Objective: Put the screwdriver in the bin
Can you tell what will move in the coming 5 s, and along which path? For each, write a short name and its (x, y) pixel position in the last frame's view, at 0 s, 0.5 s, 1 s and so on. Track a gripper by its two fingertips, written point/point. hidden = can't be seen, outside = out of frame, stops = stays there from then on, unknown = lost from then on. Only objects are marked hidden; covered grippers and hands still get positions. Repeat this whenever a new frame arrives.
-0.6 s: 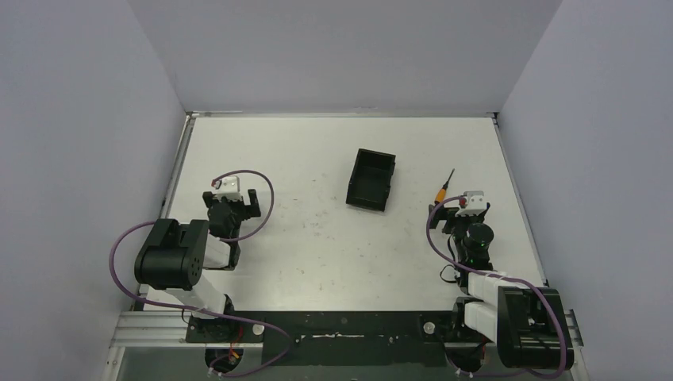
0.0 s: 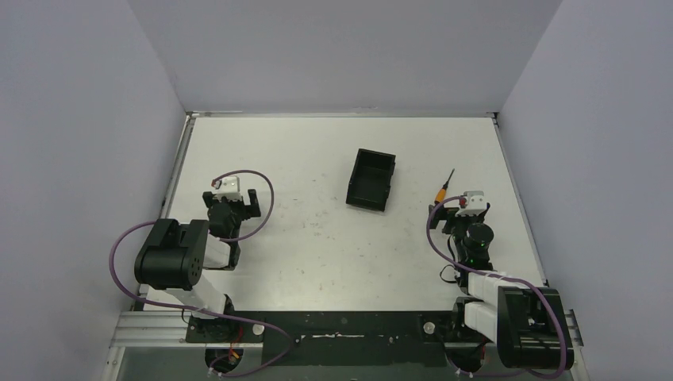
orange-handled screwdriver: (444, 188) (444, 188) (444, 188) (444, 188) (444, 188) (444, 188) (445, 188) (448, 186) (450, 166) (427, 147) (396, 138)
right gripper: (433, 206)/(486, 204) (440, 185)/(482, 191) (444, 168)/(477, 180) (434, 180)/(467, 190) (429, 188)/(462, 197) (430, 189)/(455, 196) (439, 189)/(449, 193) (442, 187)/(452, 190) (444, 167)/(455, 170) (421, 151)/(433, 153) (391, 144)/(402, 146)

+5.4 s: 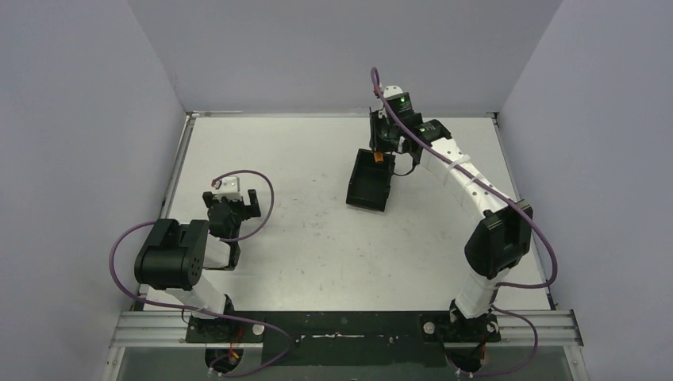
orange-handled screwdriver: (376, 141) (373, 165) (373, 174) (372, 179) (371, 183) stops
right gripper: (372, 148)/(384, 148) (370, 168)/(381, 166) (370, 176)/(380, 174) (368, 180)/(378, 177) (367, 183)/(378, 181) (366, 184)/(381, 183) (363, 183)/(386, 183) (357, 177)/(388, 176) (365, 160)/(401, 160) (413, 150)/(451, 152) (445, 149)/(484, 152)

